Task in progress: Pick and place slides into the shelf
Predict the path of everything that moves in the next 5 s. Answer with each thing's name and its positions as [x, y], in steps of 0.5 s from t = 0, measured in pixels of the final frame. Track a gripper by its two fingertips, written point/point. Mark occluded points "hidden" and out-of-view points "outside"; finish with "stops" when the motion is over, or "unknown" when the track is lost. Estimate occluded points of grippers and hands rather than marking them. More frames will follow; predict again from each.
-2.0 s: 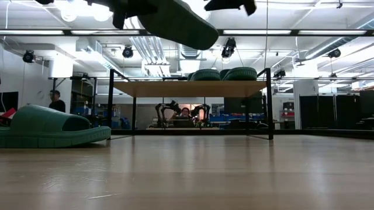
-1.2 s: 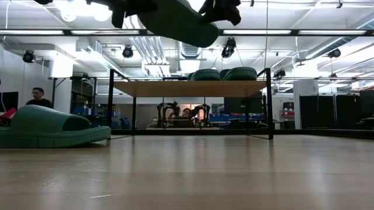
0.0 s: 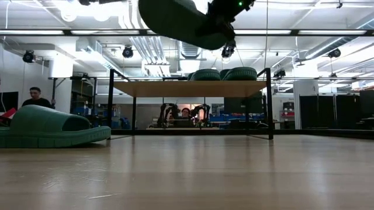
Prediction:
green slide sandal: [181, 21] [174, 13] [165, 21] [165, 28] [165, 23] [164, 19] [164, 17] [156, 14] [151, 11] [153, 28] [155, 41]
robot's left gripper: outside outside outside outside [153, 3]/[149, 8] [160, 6]/[158, 11] [159, 2]/[159, 3] [152, 2]/[152, 2] outside [151, 21]/[151, 21] [153, 32]/[153, 32]
robot's right gripper: [197, 34]/[197, 32] [181, 21]/[181, 19] [179, 35]/[178, 33] [184, 46]/[183, 44] [184, 41]/[183, 38] [180, 35]/[180, 33] [181, 32]/[181, 28] [196, 22]/[200, 15] [220, 26]/[227, 25] [225, 34]/[231, 36] [228, 34]/[234, 34]

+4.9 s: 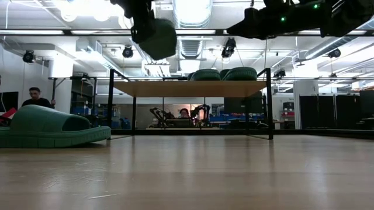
green slide sandal: [155, 38] [155, 53] [146, 62] [139, 67] [138, 68] stops
robot's left gripper: [154, 29]/[154, 29] [156, 43]/[156, 43] [146, 53]/[146, 53] [140, 62]/[140, 62] [140, 62]/[140, 63] [141, 58]/[140, 66] [138, 56]/[137, 65] [135, 51]/[134, 58] [130, 44]/[129, 50] [112, 35]/[111, 27] [60, 68]/[69, 60]
robot's right gripper: [227, 32]/[232, 33] [231, 38]/[237, 37] [231, 38]/[237, 37] [231, 38]/[237, 37] [231, 39]/[237, 37] [231, 39]/[237, 37] stops

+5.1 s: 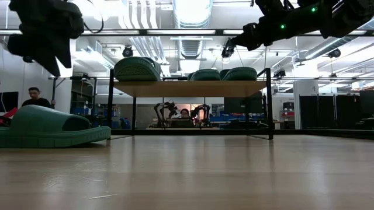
green slide sandal: [48, 129] [48, 129] [51, 130] [52, 130] [56, 127] [69, 89] [85, 59] [102, 28] [102, 29] [106, 22] [133, 19]
robot's left gripper: [60, 71]/[71, 63] [52, 97]/[65, 88] [59, 106]/[71, 96] [59, 117]/[70, 107] [66, 111]/[69, 108] [79, 68]/[79, 68] [104, 20]/[104, 20] [109, 9]/[109, 9] [110, 10]/[110, 10] [113, 6]/[113, 6] outside
robot's right gripper: [231, 42]/[237, 40] [231, 43]/[237, 40] [231, 43]/[237, 40] [231, 43]/[237, 40] [231, 43]/[237, 40] [223, 33]/[226, 30] [228, 0]/outside [157, 42]/[156, 25] [133, 46]/[131, 28] [132, 41]/[132, 33] [145, 34]/[145, 32]

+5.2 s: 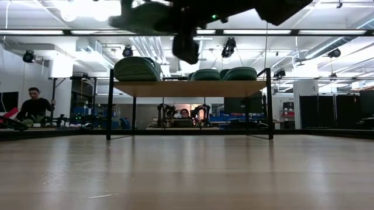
green slide sandal: [148, 19] [187, 21] [193, 33] [187, 38] [180, 43] [178, 49] [179, 57] [179, 60] [179, 63] [179, 65] [179, 62]
robot's left gripper: outside outside [104, 6]/outside [93, 1]/outside outside outside outside stops
robot's right gripper: [157, 28]/[157, 26] [194, 22]/[194, 21] [199, 30]/[200, 29] [191, 23]/[192, 22] [180, 38]/[181, 37] [179, 45]/[180, 44] [180, 57]/[180, 55] [180, 61]/[180, 59] [181, 66]/[181, 65] [181, 71]/[181, 61] [181, 56]/[182, 46]

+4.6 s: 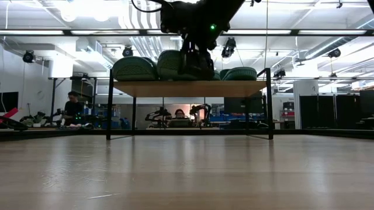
robot's right gripper: [180, 71]/[181, 60] [181, 54]/[183, 43] [177, 57]/[178, 48] [173, 42]/[175, 34] [176, 11]/[177, 13] [231, 26]/[230, 26] [239, 34]/[239, 34] [285, 31]/[285, 31] [306, 37]/[306, 37] [298, 37]/[298, 37] [296, 50]/[296, 50]

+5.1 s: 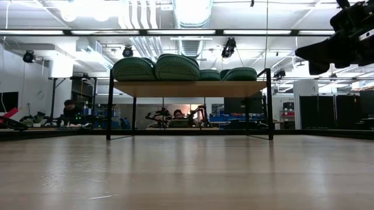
robot's left gripper: outside outside [112, 4]/outside [118, 18]/[115, 12] [118, 30]/[117, 30] [104, 47]/[104, 47] [92, 56]/[92, 56] [88, 56]/[88, 56] stops
robot's right gripper: [296, 53]/[296, 53] [295, 57]/[295, 57] [294, 63]/[294, 63] [294, 70]/[294, 70] [294, 70]/[294, 70] [294, 70]/[294, 70] [293, 69]/[293, 69] [291, 59]/[291, 59] [292, 48]/[292, 48] [295, 54]/[295, 54] [302, 46]/[302, 46]

